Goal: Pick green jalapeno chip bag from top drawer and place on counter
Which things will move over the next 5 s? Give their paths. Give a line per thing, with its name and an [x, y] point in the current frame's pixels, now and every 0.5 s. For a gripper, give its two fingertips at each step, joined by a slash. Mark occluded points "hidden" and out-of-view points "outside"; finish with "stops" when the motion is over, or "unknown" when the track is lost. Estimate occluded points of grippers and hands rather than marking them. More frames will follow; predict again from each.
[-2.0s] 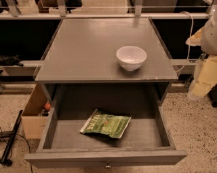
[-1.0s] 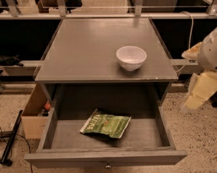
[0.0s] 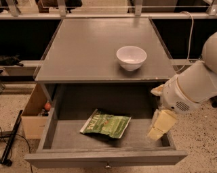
robot gripper: [148, 139]/[151, 91] [145, 139]/[151, 91] [136, 137]/[150, 92] [127, 137]/[142, 95] [119, 138]/[135, 98] [112, 140]/[127, 102] [105, 143]/[121, 106] [101, 141]/[116, 106] [99, 140]/[114, 105] [99, 141]/[114, 107] [99, 142]/[114, 109]

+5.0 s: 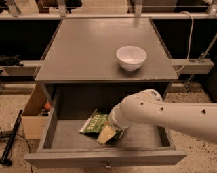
green jalapeno chip bag: [106, 124] [106, 124] [106, 123] [106, 122] [106, 122] [107, 122] [108, 123] [112, 123] [117, 113] [120, 106] [120, 104]
robot gripper: [99, 142]/[114, 109] [101, 139]/[113, 111] [103, 135]/[112, 114] [105, 132]/[111, 117] [106, 127]/[109, 121] [107, 127]/[109, 121] [108, 127]/[111, 121] [113, 125]/[115, 119] [119, 114]/[120, 108] [122, 106]/[123, 100] [121, 104]/[123, 98]

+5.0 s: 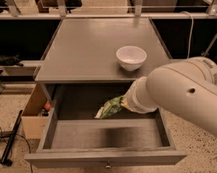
green jalapeno chip bag: [120, 104] [112, 87] [107, 76] [104, 68] [99, 57] [96, 54] [95, 49] [94, 45] [95, 45] [93, 48] [92, 50]
robot gripper: [121, 104]/[123, 98] [114, 87]/[115, 82] [109, 76]/[110, 70] [105, 67]/[107, 62] [99, 57]/[100, 51] [95, 53]/[96, 48] [93, 48]/[95, 43] [92, 44]/[94, 39] [93, 44]/[95, 39] [92, 48]/[93, 43] [92, 50]/[93, 46]

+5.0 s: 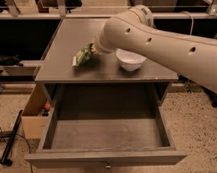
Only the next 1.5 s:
green jalapeno chip bag: [92, 50] [92, 53] [91, 58] [91, 61]
robot gripper: [92, 50]/[93, 46] [91, 52]/[93, 43] [91, 61]/[96, 32] [92, 69]/[98, 23]

